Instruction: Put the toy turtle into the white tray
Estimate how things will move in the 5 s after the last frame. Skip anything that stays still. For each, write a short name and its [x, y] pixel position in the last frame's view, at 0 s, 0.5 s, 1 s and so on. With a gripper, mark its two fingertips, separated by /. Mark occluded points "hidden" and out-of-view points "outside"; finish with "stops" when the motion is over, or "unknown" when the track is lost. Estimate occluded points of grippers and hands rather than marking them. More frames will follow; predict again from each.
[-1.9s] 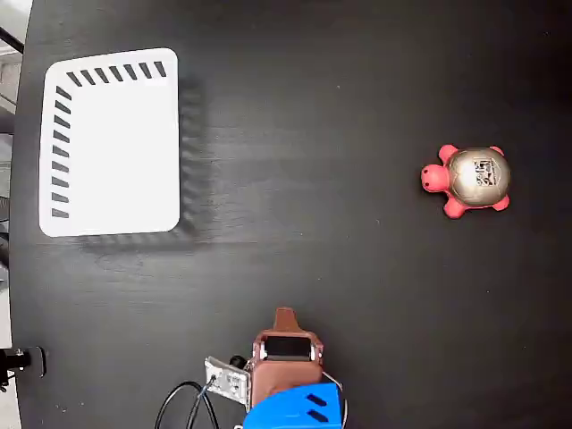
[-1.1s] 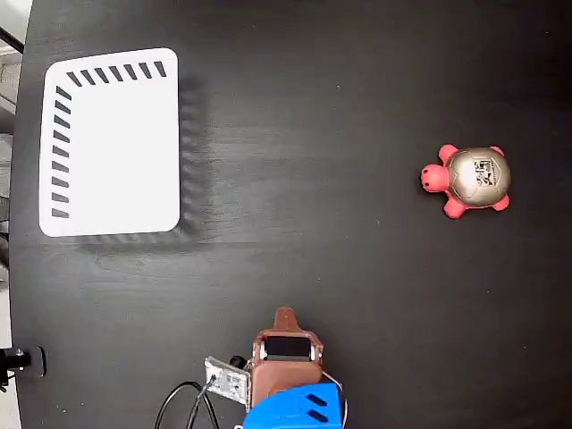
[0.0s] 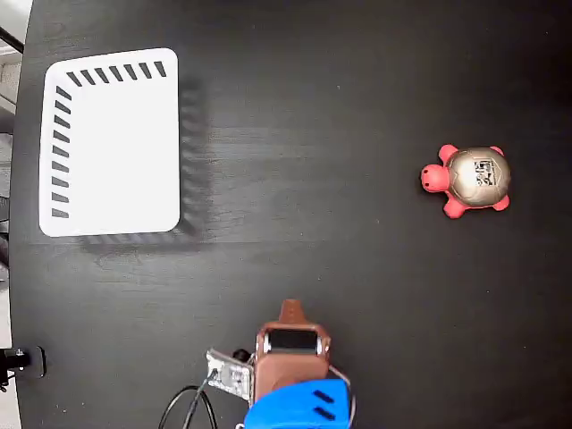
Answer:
brown gripper on blue arm: [291, 300]/[291, 307] [348, 277]/[347, 285] [423, 220]/[422, 231] [466, 171]/[463, 212] [481, 134]/[476, 212] [488, 127]/[483, 215] [493, 131]/[487, 218] [488, 137]/[483, 216] [483, 143]/[480, 214] [482, 152]/[479, 212] [479, 159]/[476, 215]

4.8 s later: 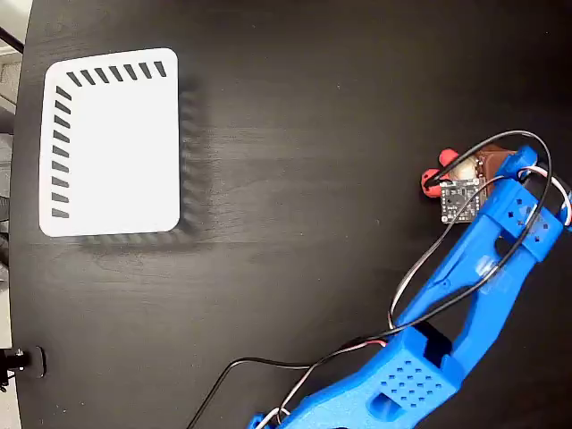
red toy turtle with gold shell: [470, 183] [465, 193] [460, 203] [372, 175] [272, 143] [128, 132] [106, 150] [106, 156] [108, 159] stops
brown gripper on blue arm: [481, 156]/[478, 211] [477, 164]/[474, 221] [472, 172]/[470, 232] [382, 144]/[384, 207] [278, 111]/[286, 176] [123, 102]/[151, 162] [97, 123]/[128, 175] [92, 125]/[127, 180] [85, 121]/[126, 181] [78, 118]/[124, 182] [88, 151]/[125, 201]

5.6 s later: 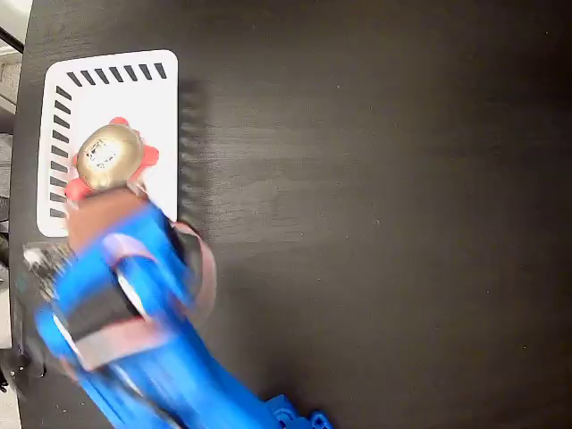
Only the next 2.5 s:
brown gripper on blue arm: [105, 202]/[126, 229] [216, 233]/[219, 245] [256, 267]/[257, 275] [266, 287]/[267, 293] [269, 296]/[270, 303] [272, 306]/[273, 312]

